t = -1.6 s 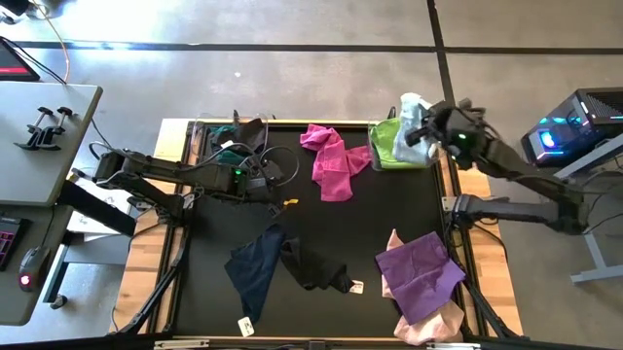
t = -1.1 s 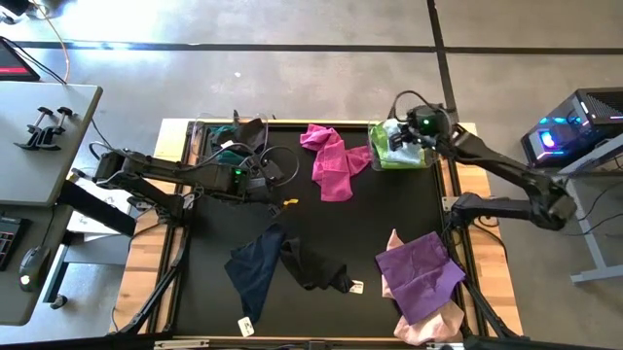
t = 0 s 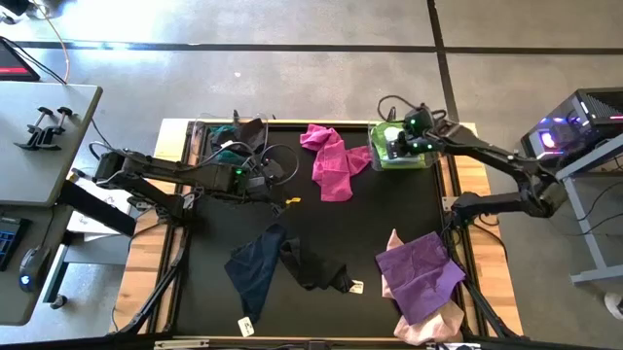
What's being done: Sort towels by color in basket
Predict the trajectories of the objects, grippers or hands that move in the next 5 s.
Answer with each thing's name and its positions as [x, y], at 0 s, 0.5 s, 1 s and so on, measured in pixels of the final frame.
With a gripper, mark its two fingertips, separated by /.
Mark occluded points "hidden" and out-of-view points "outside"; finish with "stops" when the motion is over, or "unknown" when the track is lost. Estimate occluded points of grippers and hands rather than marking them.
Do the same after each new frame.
robot's left gripper: [281, 179]/[286, 185] [281, 179]/[286, 185] [281, 179]/[286, 185] [281, 179]/[286, 186] [281, 180]/[286, 186] [281, 178]/[286, 185] [285, 182]/[290, 188] [286, 193]/[290, 201] [279, 215]/[282, 223] [274, 229]/[276, 237] [278, 239]/[280, 247]
robot's right gripper: [393, 148]/[401, 146] [392, 149]/[399, 148] [404, 138]/[412, 135] [399, 144]/[401, 144] [396, 146]/[396, 146] [389, 135]/[389, 135] [369, 162]/[369, 162] [377, 206]/[382, 203] [378, 250]/[389, 247] [348, 286]/[354, 278] [335, 282]/[338, 277]

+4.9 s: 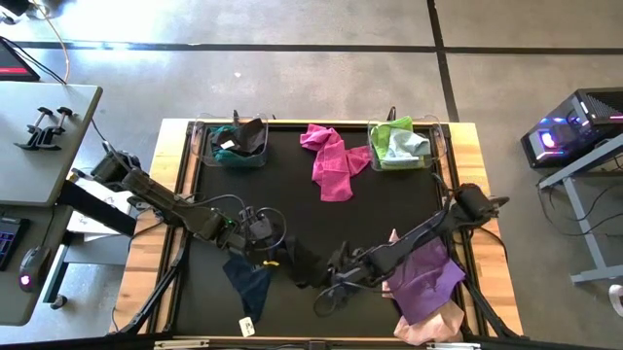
black towel: [315, 268] [312, 260] [309, 252] [311, 245] [313, 240] [310, 238] [307, 236] [280, 202] [254, 167] [238, 146] [234, 143]
robot's left gripper: [274, 237]/[276, 245] [303, 241]/[303, 251] [314, 225]/[314, 245] [323, 240]/[323, 253] [308, 224]/[308, 226] [312, 223]/[314, 237] [318, 213]/[321, 230] [307, 226]/[307, 227] [265, 161]/[265, 161] [241, 117]/[241, 117] [238, 136]/[238, 140]
robot's right gripper: [334, 285]/[339, 278] [326, 258]/[327, 258] [314, 241]/[314, 240] [307, 226]/[307, 225] [334, 223]/[335, 222] [330, 219]/[330, 218] [311, 223]/[312, 222] [329, 216]/[335, 211] [351, 196]/[358, 191] [385, 153]/[393, 147] [409, 121]/[417, 116]

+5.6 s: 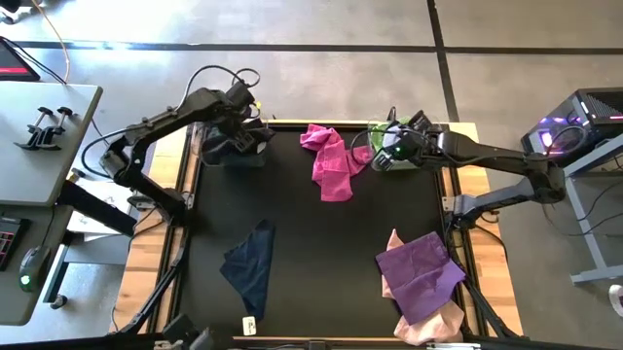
robot's left gripper: [232, 130]/[237, 136] [230, 138]/[232, 140] [236, 127]/[237, 129] [239, 142]/[240, 142] [232, 147]/[232, 147] [220, 147]/[220, 147] [228, 142]/[228, 142] [225, 136]/[225, 136] [233, 149]/[233, 149] [231, 130]/[231, 130] [240, 95]/[240, 95]
robot's right gripper: [385, 137]/[392, 131] [379, 139]/[385, 132] [379, 126]/[386, 121] [378, 107]/[386, 103] [387, 98]/[395, 93] [382, 88]/[389, 84] [375, 99]/[382, 94] [372, 106]/[379, 102] [374, 104]/[381, 100] [374, 108]/[382, 104] [366, 110]/[378, 105]

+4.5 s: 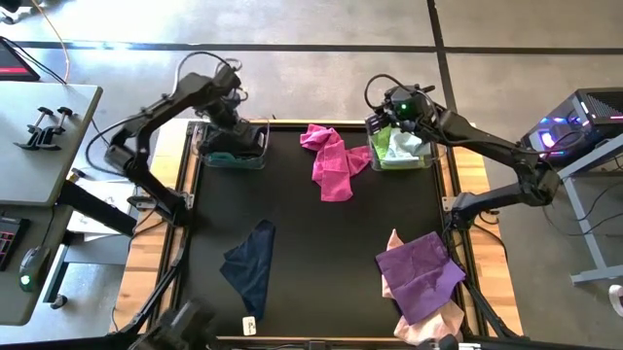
purple towel: [420, 276] [420, 276] [420, 276] [420, 276] [420, 278] [420, 285] [393, 225] [413, 122] [409, 115] [405, 126] [403, 134]
robot's left gripper: [231, 130]/[231, 130] [240, 95]/[240, 95] [270, 109]/[270, 109] [280, 115]/[280, 115] [284, 113]/[284, 113] [287, 109]/[287, 109] [289, 104]/[289, 104] [290, 101]/[290, 101] stops
robot's right gripper: [374, 108]/[382, 104] [366, 110]/[378, 105] [386, 210]/[392, 199] [417, 251]/[422, 240] [412, 253]/[414, 243] [417, 261]/[417, 260] [409, 218]/[409, 217] [436, 104]/[437, 104] [423, 103]/[424, 103] [417, 129]/[418, 129] [401, 137]/[401, 136]

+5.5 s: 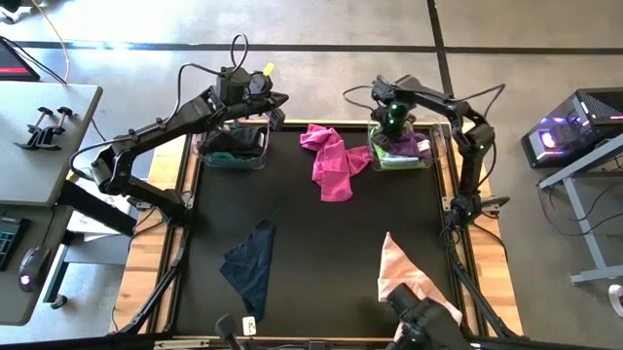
purple towel: [402, 143] [403, 138] [404, 146] [403, 145] [403, 145] [391, 122] [364, 106] [328, 116] [326, 122] [320, 118] [247, 119]
robot's left gripper: [288, 96]/[288, 96] [288, 96]/[288, 96] [288, 96]/[288, 96] [288, 95]/[288, 95] [288, 95]/[288, 95] [292, 99]/[292, 99] [319, 93]/[322, 101] [333, 93]/[340, 111] [338, 114]/[340, 126] [319, 107]/[319, 108] [250, 102]/[250, 102]
robot's right gripper: [387, 147]/[390, 145] [399, 124]/[407, 120] [399, 149]/[401, 149] [398, 139]/[407, 136] [396, 152]/[401, 150] [401, 121]/[402, 120] [373, 104]/[373, 104] [337, 117]/[338, 117] [334, 121]/[335, 120] [359, 94]/[361, 90] [377, 69]/[383, 64]

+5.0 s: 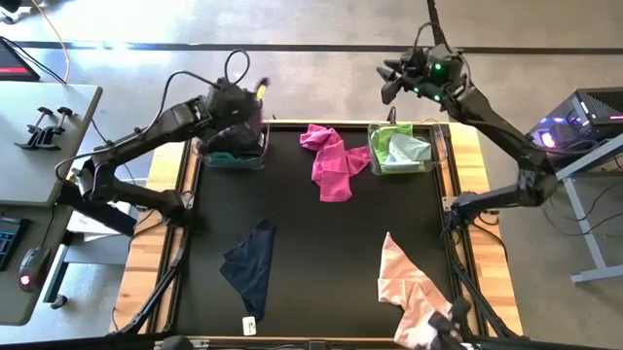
purple towel: [247, 119] [233, 138] [240, 145] [237, 147] [235, 149] [235, 149] [235, 149] [236, 146] stops
robot's left gripper: [250, 102]/[250, 102] [242, 117]/[243, 118] [250, 127]/[257, 132] [258, 131]/[263, 133] [235, 153]/[236, 153] [241, 128]/[241, 128] [239, 154]/[239, 154] [235, 128]/[235, 128] [237, 136]/[237, 136] [246, 131]/[246, 131] [249, 135]/[249, 135]

